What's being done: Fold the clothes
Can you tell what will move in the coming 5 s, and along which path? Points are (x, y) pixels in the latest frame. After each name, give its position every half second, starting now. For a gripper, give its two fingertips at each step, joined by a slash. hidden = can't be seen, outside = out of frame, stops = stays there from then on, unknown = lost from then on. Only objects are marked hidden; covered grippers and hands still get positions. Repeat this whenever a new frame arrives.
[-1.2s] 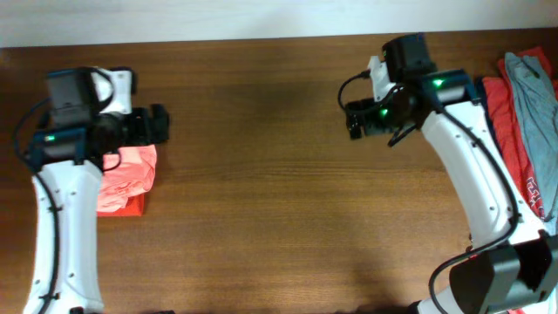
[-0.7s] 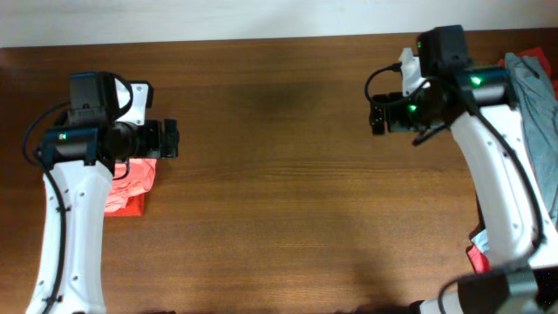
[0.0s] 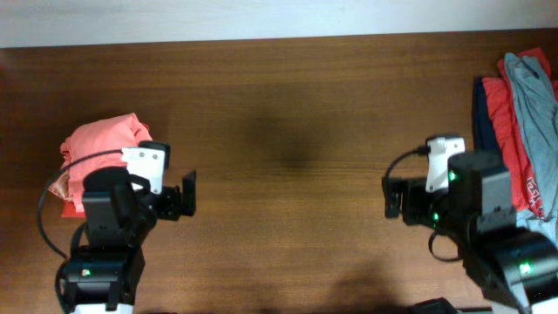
robot's left gripper: (145, 167)/(194, 173) (152, 188)/(198, 194) (154, 189)/(199, 195) (154, 190)/(199, 195) (154, 190)/(199, 195) (154, 190)/(199, 195) (154, 190)/(199, 195) (154, 190)/(199, 195) (154, 190)/(199, 195) (135, 194)/(184, 196) (128, 189)/(180, 187)
robot's right gripper: (383, 182)/(433, 178) (381, 191)/(429, 187) (380, 191)/(427, 187) (391, 199)/(439, 195) (396, 187)/(448, 181) (376, 196)/(422, 186) stops

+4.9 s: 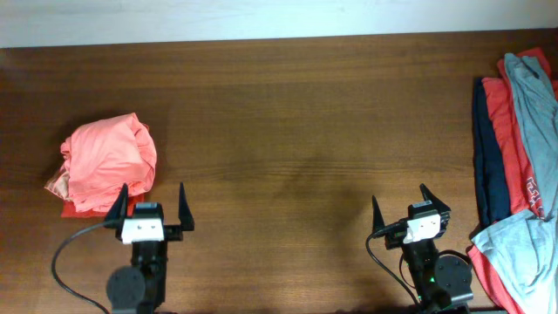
robot's left gripper: (128, 186)/(180, 185) (130, 202)/(179, 199) stops

